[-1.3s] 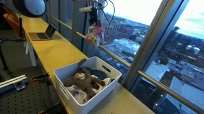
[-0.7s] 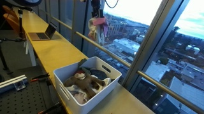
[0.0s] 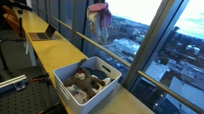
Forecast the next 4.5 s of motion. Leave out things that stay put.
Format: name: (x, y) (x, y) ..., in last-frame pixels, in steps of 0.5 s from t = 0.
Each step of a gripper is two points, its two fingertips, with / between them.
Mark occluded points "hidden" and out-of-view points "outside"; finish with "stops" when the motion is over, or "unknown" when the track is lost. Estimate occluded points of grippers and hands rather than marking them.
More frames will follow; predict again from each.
pink cloth: (101, 14) (105, 8) (108, 2) (91, 52) (89, 85) stops
white towel: (98, 24) (100, 19) (102, 13) (84, 48) (87, 77) stops
gripper: (99, 12)/(99, 12) (101, 2)/(101, 2) outside outside outside outside outside outside outside outside

